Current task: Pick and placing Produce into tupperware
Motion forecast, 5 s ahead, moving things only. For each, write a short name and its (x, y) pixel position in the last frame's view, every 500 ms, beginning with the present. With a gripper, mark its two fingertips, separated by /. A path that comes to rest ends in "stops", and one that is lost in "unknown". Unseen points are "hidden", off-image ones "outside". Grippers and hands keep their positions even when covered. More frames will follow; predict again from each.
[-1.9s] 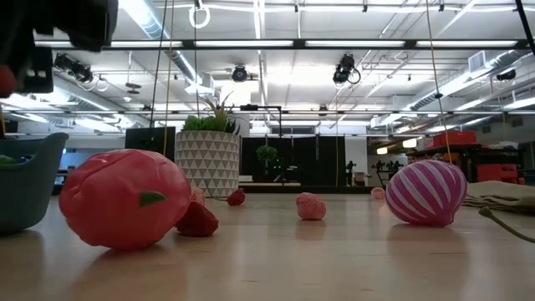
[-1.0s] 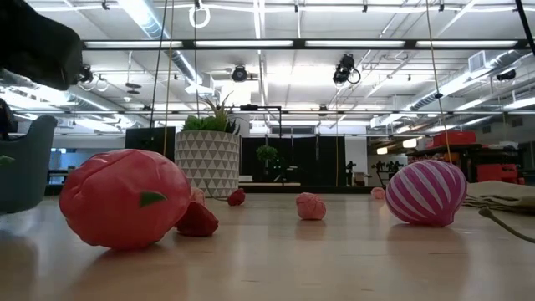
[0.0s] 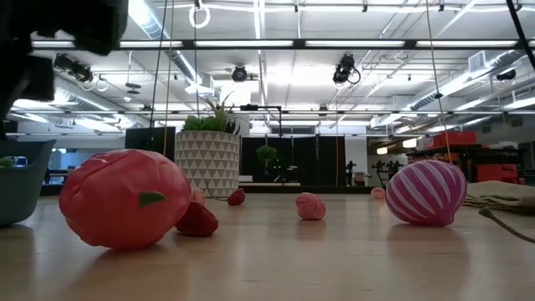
large pink toy fruit: (125, 199) (125, 199) (125, 199) (125, 199) (144, 197) (228, 192) (254, 194) (241, 196) stops
dark red toy strawberry: (196, 219) (196, 219) (196, 219) (196, 219) (208, 218) (256, 212) hidden hidden hidden hidden hidden
robot's left gripper: outside (86, 88)/(83, 61) (121, 66)/(123, 41) (141, 0)/outside outside outside outside outside outside outside outside
robot's right gripper: outside outside outside outside/(30, 121) outside outside outside outside outside outside outside

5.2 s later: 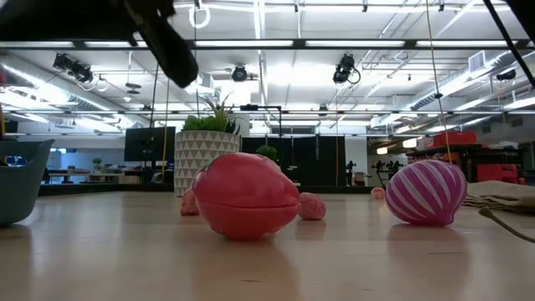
red toy tomato with green top: (0, 77) (0, 130) (9, 146) (10, 147) hidden hidden hidden hidden hidden hidden hidden
robot's left gripper: outside outside outside outside outside outside outside (192, 42)/(195, 30) (199, 133)/(202, 127) (204, 188)/(208, 188) (205, 190)/(209, 190)
robot's right gripper: outside outside (18, 108)/(18, 108) (22, 111)/(34, 117) (46, 31)/(74, 60) outside (308, 16)/(322, 31) (305, 20)/(324, 38) (308, 2)/(327, 24) (300, 5)/(319, 25) (298, 6)/(317, 25)

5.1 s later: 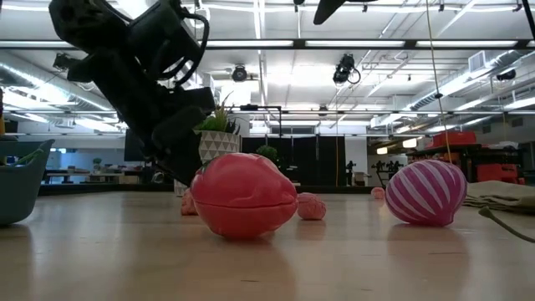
robot's left gripper: (206, 190)/(211, 189) (212, 189)/(218, 187) (218, 185)/(225, 182) (222, 186)/(229, 182) (232, 190)/(239, 186) (233, 190)/(235, 189) (239, 171)/(239, 171) (139, 88)/(139, 88) outside outside outside
robot's right gripper: (298, 6)/(317, 25) (298, 6)/(317, 25) (298, 6)/(317, 25) (298, 6)/(317, 26) (298, 6)/(317, 26) (297, 8)/(316, 26) (297, 8)/(316, 26) (298, 8)/(316, 26) (296, 8)/(315, 27) (296, 9)/(315, 27) outside/(291, 14)

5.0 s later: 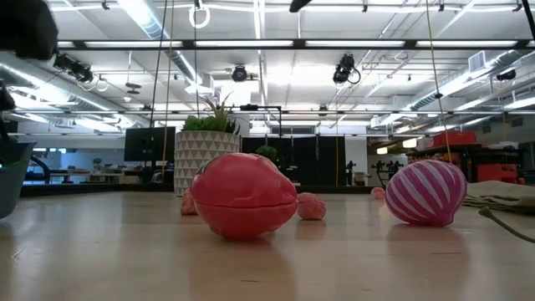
small pink toy berry: (378, 193) (378, 193) (378, 193) (378, 193) (378, 193) (378, 193) (376, 193) (327, 169) (267, 138) hidden hidden
robot's right gripper: outside/(291, 14) (316, 78)/(337, 83) (360, 173)/(381, 168) (363, 183)/(383, 179) (362, 188)/(383, 185) (369, 199)/(391, 197) (366, 199)/(381, 198) (361, 199)/(371, 199) (295, 177)/(305, 180) (182, 22)/(189, 40) outside

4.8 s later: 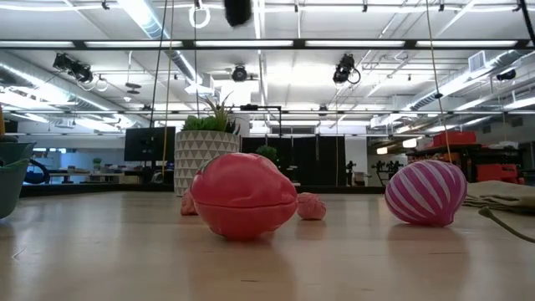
robot's right gripper: outside outside outside outside outside outside/(12, 109) (170, 150)/(204, 160) (177, 162)/(210, 169) (176, 192)/(210, 196) (182, 220)/(211, 222) (182, 216)/(204, 218)

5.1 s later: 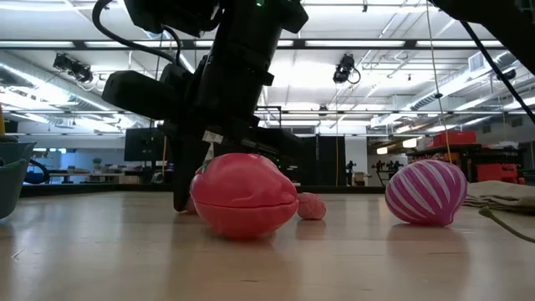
small pink toy berry: (193, 201) (164, 191) (87, 143) hidden (2, 75) hidden hidden hidden hidden hidden hidden
small pink toy berry: (310, 207) (310, 207) (310, 207) (310, 207) (310, 207) (310, 207) (310, 207) (310, 207) (311, 206) (326, 206) (299, 188)
robot's right gripper: (179, 213)/(200, 215) (155, 201)/(172, 205) (70, 147)/(88, 159) outside outside outside (25, 85)/(59, 116) (268, 133)/(287, 142) (291, 172)/(309, 172) (314, 221)/(332, 217) (307, 225)/(325, 222)

